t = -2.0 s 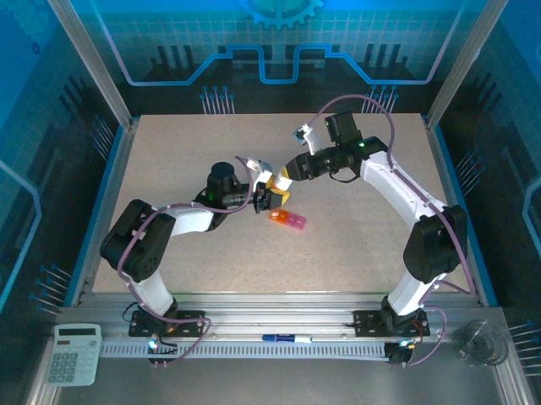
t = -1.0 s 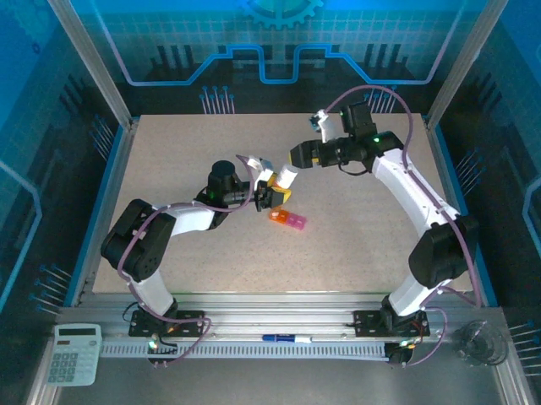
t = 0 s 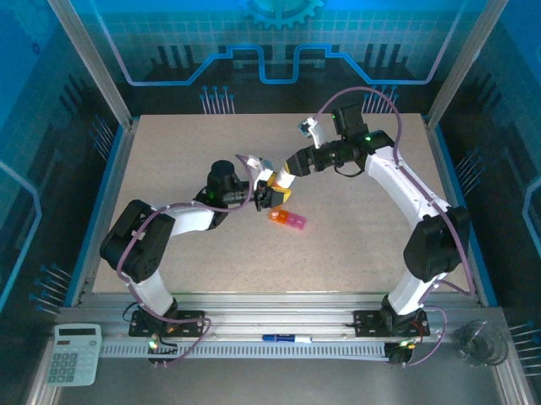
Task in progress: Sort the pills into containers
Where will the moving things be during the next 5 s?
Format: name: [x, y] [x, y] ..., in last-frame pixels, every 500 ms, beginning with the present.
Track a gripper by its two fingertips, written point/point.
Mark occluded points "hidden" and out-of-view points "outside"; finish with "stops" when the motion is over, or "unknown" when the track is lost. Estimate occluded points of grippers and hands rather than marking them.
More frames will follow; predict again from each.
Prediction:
white pill bottle: [285, 178] [285, 178] [284, 180] [285, 177] [286, 174] [286, 172] [285, 172] [284, 172] [294, 169] [320, 171] [338, 184]
robot's left gripper: [285, 183]/[289, 192] [285, 183]/[289, 192] [284, 185]/[288, 194] [280, 183]/[286, 192] [282, 177]/[288, 187] [285, 174]/[290, 183] [286, 174]/[290, 184] [285, 174]/[289, 183] [284, 174]/[290, 185] [271, 170]/[285, 190] [263, 167]/[281, 183]
robot's right gripper: [285, 168]/[298, 162] [284, 169]/[293, 164] [286, 169]/[292, 168] [286, 168]/[296, 171] [291, 153]/[307, 156] [291, 156]/[303, 154] [286, 163]/[294, 162] [286, 161]/[292, 162] [289, 161]/[295, 162] [323, 159]/[331, 162] [345, 174]/[355, 177]

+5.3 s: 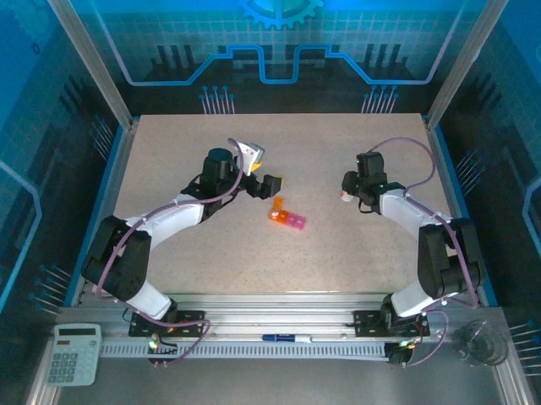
robot's left gripper: [260, 165]/[281, 179] [254, 169]/[276, 181] [238, 160]/[264, 169] [234, 159]/[261, 166] [250, 157]/[265, 162] [263, 172]/[263, 172] [269, 177]/[269, 178] [275, 183]/[275, 183] [279, 194]/[279, 194] [279, 198]/[279, 198] [275, 206]/[275, 206]
robot's right gripper: [349, 180]/[359, 183] [349, 182]/[358, 185] [344, 184]/[359, 188] [337, 166]/[357, 171] [301, 187]/[320, 185] [292, 215]/[310, 212] [293, 219]/[312, 216] stops

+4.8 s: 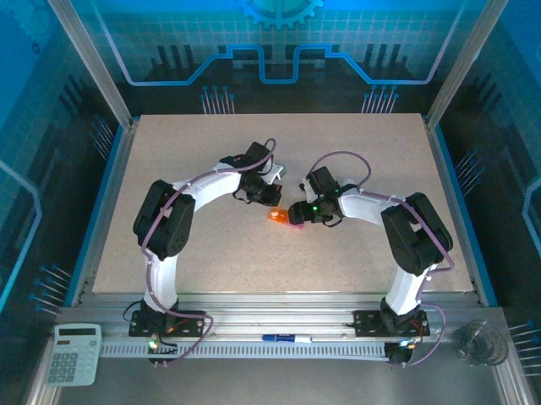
robot's left gripper: [277, 203]/[277, 203] [274, 210]/[274, 210] [274, 216]/[274, 216] [274, 217]/[274, 217] [276, 218]/[276, 218] [270, 199]/[273, 200] [240, 166]/[262, 172] [207, 160]/[238, 166] [178, 177]/[209, 179] [180, 196]/[209, 198] [180, 187]/[208, 190]
robot's right gripper: [293, 219]/[311, 217] [293, 219]/[311, 217] [293, 219]/[311, 217] [293, 219]/[311, 217] [293, 218]/[310, 217] [292, 208]/[310, 207] [306, 165]/[327, 166] [348, 159]/[377, 164] [375, 173]/[404, 182] [371, 190]/[401, 196] [354, 192]/[383, 190]

